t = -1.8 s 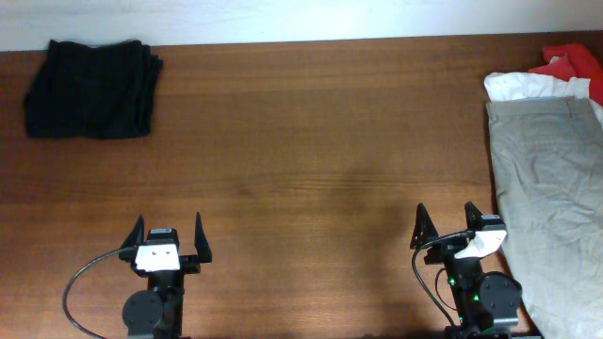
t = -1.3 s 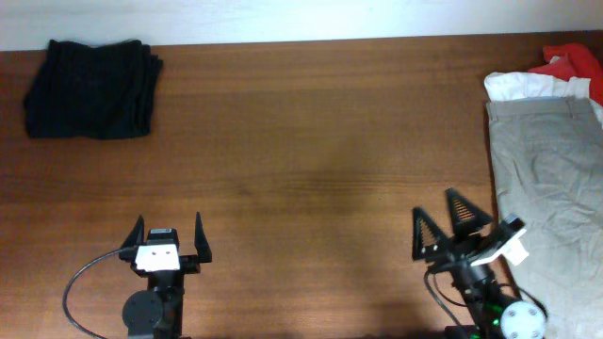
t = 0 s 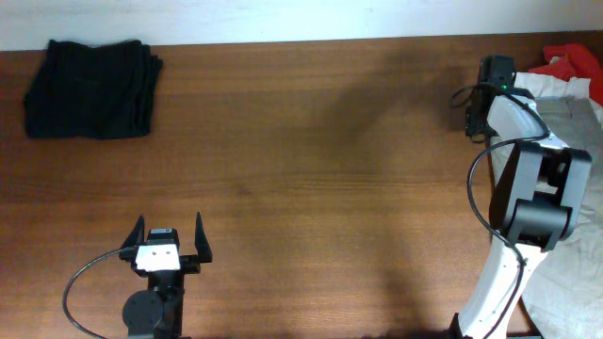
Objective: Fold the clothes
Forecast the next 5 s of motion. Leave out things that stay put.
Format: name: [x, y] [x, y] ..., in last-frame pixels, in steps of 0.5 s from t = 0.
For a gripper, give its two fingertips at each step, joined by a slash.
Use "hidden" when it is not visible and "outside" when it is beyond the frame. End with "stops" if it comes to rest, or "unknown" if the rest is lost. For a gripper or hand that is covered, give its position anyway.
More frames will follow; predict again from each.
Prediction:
khaki shorts: [558, 213] [558, 213] [558, 213] [559, 213] [552, 201] [454, 176] [334, 182] [307, 191] stops
left gripper: [141, 216]/[198, 212] [141, 216]/[198, 212] [141, 216]/[198, 212] [141, 216]/[198, 212] [141, 216]/[198, 212] [141, 216]/[198, 212] [141, 216]/[198, 212] [145, 211]/[202, 210] [151, 204]/[209, 208] [187, 156]/[209, 173] [202, 136]/[206, 158]
right gripper: [483, 121]/[496, 109] [487, 121]/[497, 109] [491, 117]/[497, 111] [495, 114]/[500, 110] [495, 103]/[500, 99] [365, 109]/[369, 104] [220, 165]/[219, 154] [294, 163]/[293, 147] [438, 137]/[443, 120] [496, 126]/[503, 109] [496, 126]/[503, 109]

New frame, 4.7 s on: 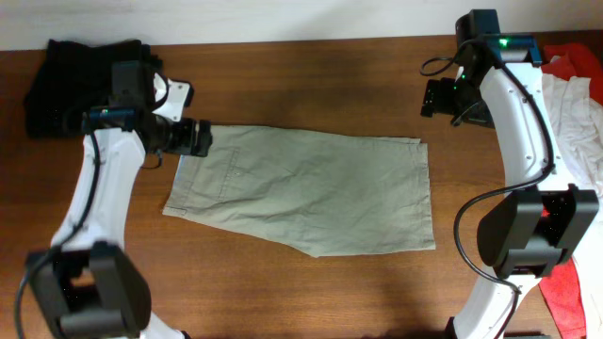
khaki shorts: [307, 189] [307, 189] [299, 187] [279, 181] [287, 174] [254, 162] [260, 160] [283, 161] [296, 169] stops
left gripper: [209, 126]/[207, 151] [197, 142]/[204, 162] [192, 144]/[202, 159] [199, 125]/[202, 134] [253, 112]/[251, 117] [190, 101]/[189, 108] [209, 98]/[209, 105] [265, 101]/[264, 107] [321, 147]/[319, 153] [340, 160]/[337, 171] [287, 138]/[291, 154]

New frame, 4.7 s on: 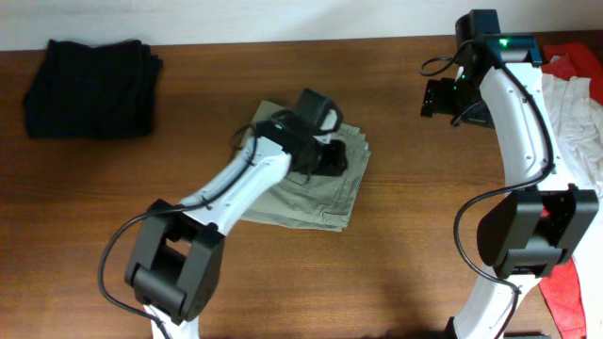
khaki shorts: [295, 169] [295, 169] [293, 155] [257, 121] [184, 81] [133, 73] [115, 72] [106, 71] [106, 85] stops
left gripper: [345, 156]/[341, 170] [249, 126]/[258, 143] [248, 131]/[253, 140] [215, 106]/[217, 111] [146, 63]/[147, 68] [107, 52]/[108, 57] [93, 46]/[94, 51] [79, 43]/[80, 49] [73, 61]/[75, 69] [75, 78]/[79, 89] [96, 77]/[100, 89]

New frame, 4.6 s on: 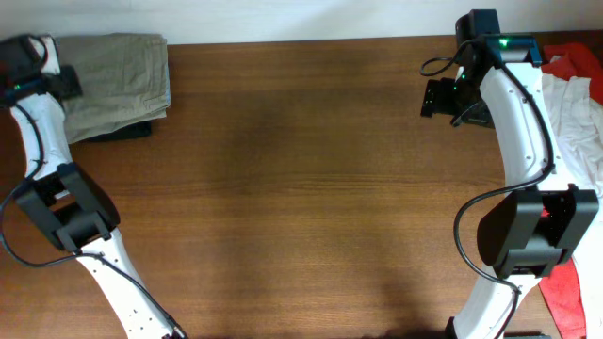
left gripper: [75, 81]/[80, 92] [101, 75]/[105, 88] [126, 70]/[130, 83] [135, 73]/[138, 87] [138, 78]/[148, 99] [139, 81]/[154, 114] [180, 148]/[182, 187] [157, 191]/[204, 207] [152, 206]/[210, 211] [155, 211]/[211, 214] [155, 211]/[211, 214]

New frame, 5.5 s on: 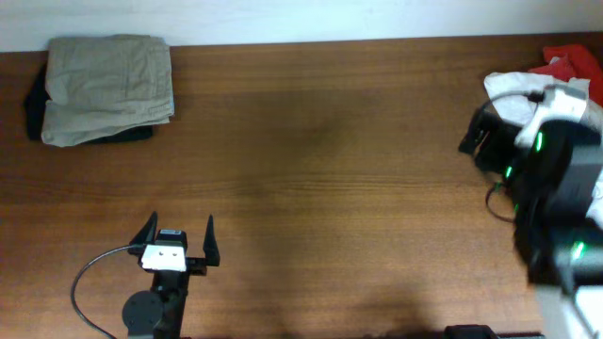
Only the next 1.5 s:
right gripper: [479, 111]/[518, 126] [440, 175]/[489, 178] [422, 202]/[475, 199] [419, 204]/[472, 199]

